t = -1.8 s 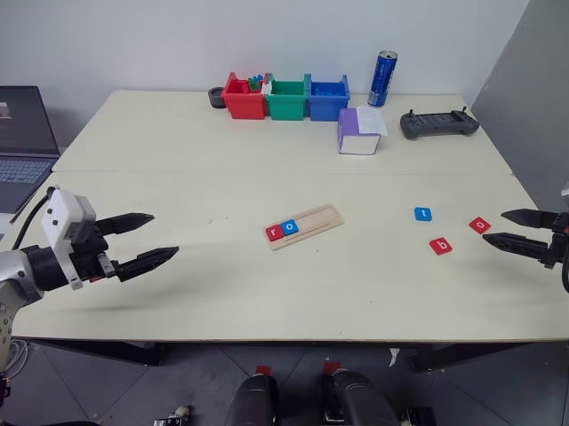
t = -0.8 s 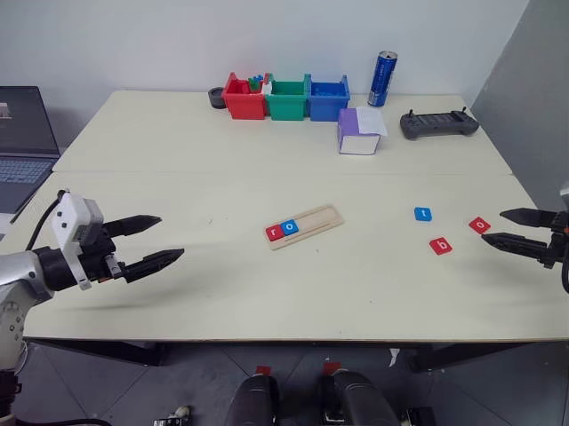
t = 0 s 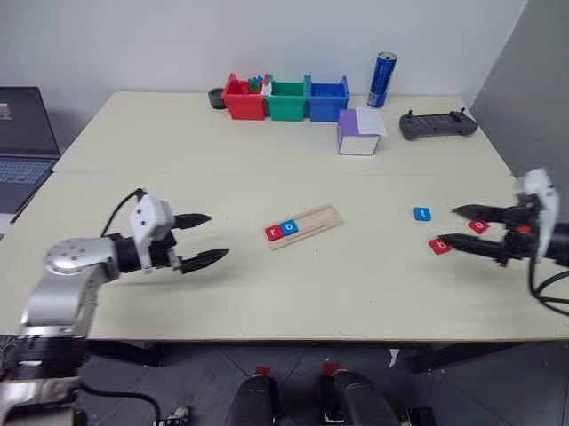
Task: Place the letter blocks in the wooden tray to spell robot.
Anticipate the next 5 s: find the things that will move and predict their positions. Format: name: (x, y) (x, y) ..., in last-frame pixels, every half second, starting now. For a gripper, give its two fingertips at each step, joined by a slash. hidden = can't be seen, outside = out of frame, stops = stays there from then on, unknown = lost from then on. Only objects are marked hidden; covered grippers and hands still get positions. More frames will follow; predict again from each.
wooden tray: (304, 227) (304, 227) (304, 227) (304, 227) (304, 227) (304, 227) (305, 226) (307, 231) (336, 245) (360, 264) (359, 272)
red letter r block: (275, 233) (275, 233) (275, 233) (274, 232) (274, 232) (274, 231) (275, 230) (277, 235) (302, 242) (323, 258) (323, 268)
blue letter o block: (289, 227) (289, 227) (289, 227) (289, 227) (289, 227) (289, 227) (289, 226) (292, 231) (319, 241) (341, 258) (340, 267)
left gripper: (212, 218)/(229, 250) (250, 213)/(264, 244) (276, 217)/(286, 246) (276, 218)/(286, 247) (276, 220)/(285, 248) (276, 222)/(284, 247) (276, 222)/(284, 244) (278, 227)/(284, 250) (306, 234)/(307, 260) (328, 249)/(327, 277) (327, 258)/(328, 287)
right gripper: (452, 210)/(437, 237) (370, 233)/(359, 262) (357, 241)/(346, 271) (358, 240)/(346, 269) (359, 239)/(347, 267) (360, 238)/(346, 267) (360, 237)/(346, 267) (375, 245)/(362, 276) (432, 266)/(417, 297) (440, 267)/(424, 300) (432, 263)/(418, 297)

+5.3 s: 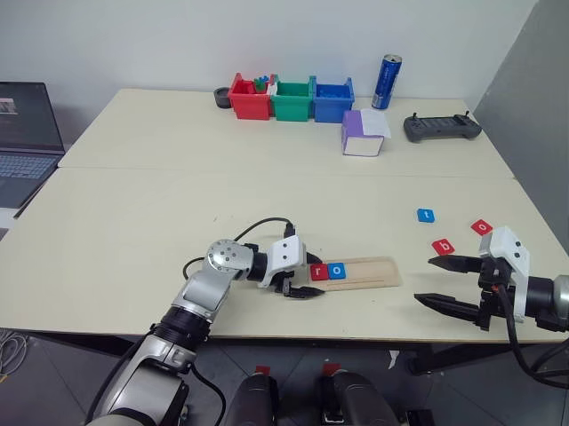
left gripper: (323, 262)/(325, 292) (302, 244)/(305, 282) (277, 226)/(280, 266) (267, 222)/(270, 264) (264, 231)/(267, 273) (268, 236)/(271, 280) (274, 239)/(278, 283) stops
right gripper: (428, 261)/(414, 296) (456, 251)/(434, 276) (491, 239)/(459, 251) (503, 239)/(468, 246) (488, 239)/(456, 246) (477, 239)/(446, 247) (471, 239)/(441, 248) (467, 236)/(438, 245) (461, 242)/(431, 248) (456, 242)/(428, 247) (447, 251)/(428, 254)

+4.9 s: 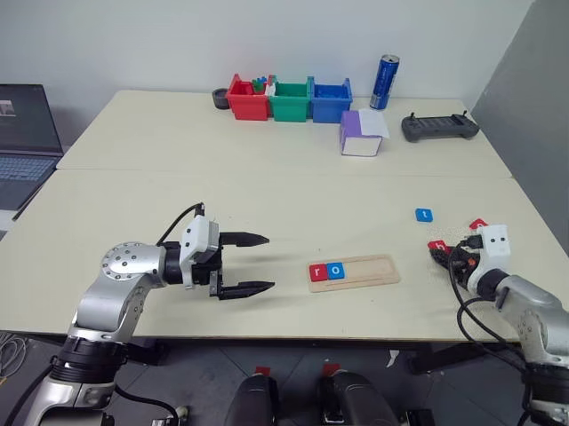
red letter b block: (437, 248) (430, 264) (430, 264) (430, 264) (429, 263) (429, 262) (400, 262) (367, 263) (351, 263) (349, 265) (347, 266)
right gripper: (448, 248)/(429, 250) (442, 264)/(422, 267) (451, 264)/(415, 264) (454, 257)/(426, 266) (443, 256)/(428, 269) (431, 255)/(430, 272) (402, 253)/(404, 272) (366, 253)/(371, 272) (350, 254)/(356, 272) (348, 255)/(353, 273) (346, 256)/(351, 274)

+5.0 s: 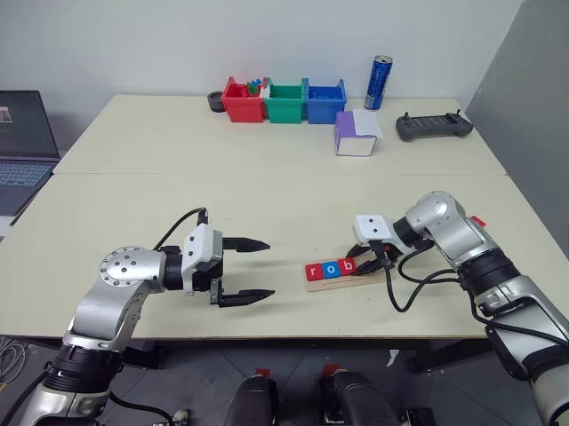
red letter o block: (476, 224) (476, 224) (477, 225) (476, 224) (474, 222) (473, 222) (471, 221) (470, 221) (465, 220) (455, 218) (432, 236)
left gripper: (270, 247)/(276, 291) (270, 246)/(275, 290) (269, 247)/(274, 291) (268, 245)/(273, 289) (268, 243)/(273, 288) (266, 244)/(272, 288) (257, 248)/(263, 293) (252, 251)/(260, 296) (244, 250)/(252, 294) (254, 240)/(261, 285) (262, 238)/(268, 282)
right gripper: (346, 256)/(351, 274) (344, 252)/(353, 282) (369, 211)/(368, 245) (459, 198)/(430, 209) (504, 203)/(471, 209) (485, 216)/(460, 230) (475, 216)/(453, 232) (477, 213)/(456, 226) (474, 214)/(458, 225) (464, 215)/(448, 223) (444, 228)/(429, 241)

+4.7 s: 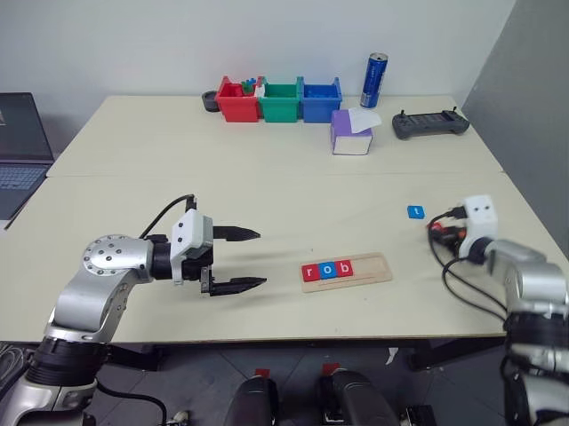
red letter o block: (435, 229) (430, 240) (426, 252) (425, 254) (425, 254) (421, 253) (404, 257) (381, 263) (362, 267) (361, 262) (361, 256)
left gripper: (260, 235)/(267, 280) (264, 239)/(269, 283) (267, 243)/(271, 287) (267, 247)/(272, 291) (262, 252)/(267, 296) (257, 251)/(263, 295) stops
right gripper: (445, 227)/(429, 233) (444, 229)/(429, 246) (443, 230)/(428, 258) (431, 233)/(431, 265) (426, 236)/(430, 269) (422, 242)/(425, 265) (406, 248)/(408, 265) (382, 253)/(386, 271) (363, 257)/(368, 275) (362, 252)/(367, 270) (361, 246)/(369, 264)

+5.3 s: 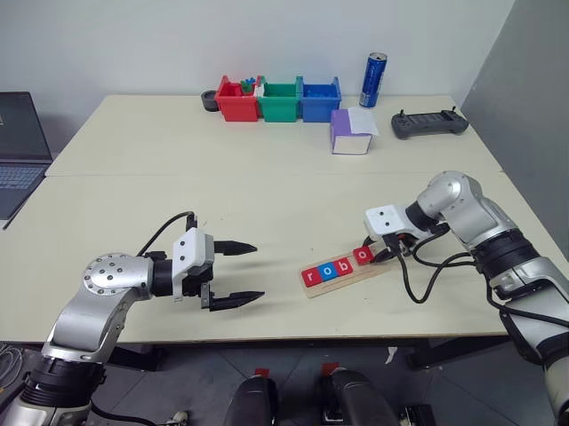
red letter o block: (363, 255) (357, 261) (357, 261) (355, 264) stops
blue letter t block: hidden hidden hidden hidden hidden hidden (418, 212) (418, 212) (418, 212) (421, 215) (435, 231)
right gripper: (363, 245)/(371, 262) (356, 250)/(365, 267) (356, 250)/(364, 268) (351, 246)/(363, 271) (366, 231)/(373, 260) (406, 221)/(395, 237) (447, 210)/(417, 214) (440, 207)/(408, 209) (433, 207)/(399, 209) (431, 214)/(412, 216) (446, 229)/(426, 233)

